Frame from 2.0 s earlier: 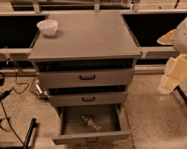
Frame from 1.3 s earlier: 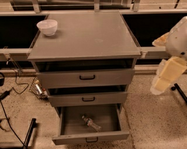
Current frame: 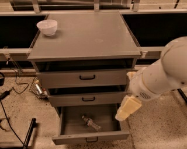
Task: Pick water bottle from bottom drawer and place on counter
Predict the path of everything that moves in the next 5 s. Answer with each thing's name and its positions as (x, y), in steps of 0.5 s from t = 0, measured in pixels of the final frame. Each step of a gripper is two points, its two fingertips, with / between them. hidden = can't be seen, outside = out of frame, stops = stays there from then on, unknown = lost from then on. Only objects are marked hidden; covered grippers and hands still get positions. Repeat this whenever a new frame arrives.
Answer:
robot gripper: (119, 118)/(127, 74) (119, 117)/(128, 73) (117, 118)/(127, 74) (110, 124)/(120, 83) (103, 130)/(114, 92) (98, 133)/(109, 98) (96, 133)/(107, 100) (93, 133)/(104, 103) (91, 133)/(101, 105) (89, 133)/(99, 106) (88, 133)/(97, 107)

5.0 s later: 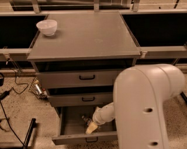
robot gripper: (88, 133)/(97, 107) (86, 132)/(95, 110) (85, 132)/(93, 113) (84, 133)/(93, 114) (83, 135)/(92, 114) (82, 135)/(92, 114) (82, 134)/(91, 114) (82, 132)/(91, 116) stops

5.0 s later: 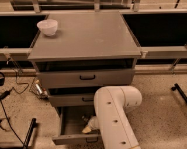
robot gripper: (83, 132)/(92, 116) (84, 130)/(92, 117) (85, 129)/(93, 118) (87, 128)/(93, 118) (88, 126)/(93, 120) (89, 125)/(93, 120) (89, 125)/(93, 121) (89, 125)/(93, 121) (88, 127)/(93, 119) (86, 130)/(94, 116) (85, 128)/(96, 112)

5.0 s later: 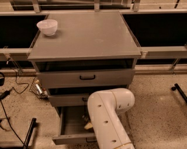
robot gripper: (85, 128)/(96, 112) (87, 126)/(99, 109) (91, 124)/(104, 106) (96, 124)/(108, 106) (99, 125)/(108, 110) (100, 125)/(108, 110) (101, 124)/(109, 110) (106, 123)/(115, 108) (114, 122)/(122, 106) (116, 119)/(125, 104) (118, 116)/(128, 101)

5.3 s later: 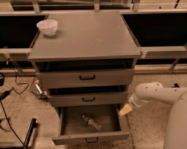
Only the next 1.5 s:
robot gripper: (120, 114)/(130, 100) (129, 109)/(140, 94) (138, 103)/(149, 89) (144, 99)/(156, 86)

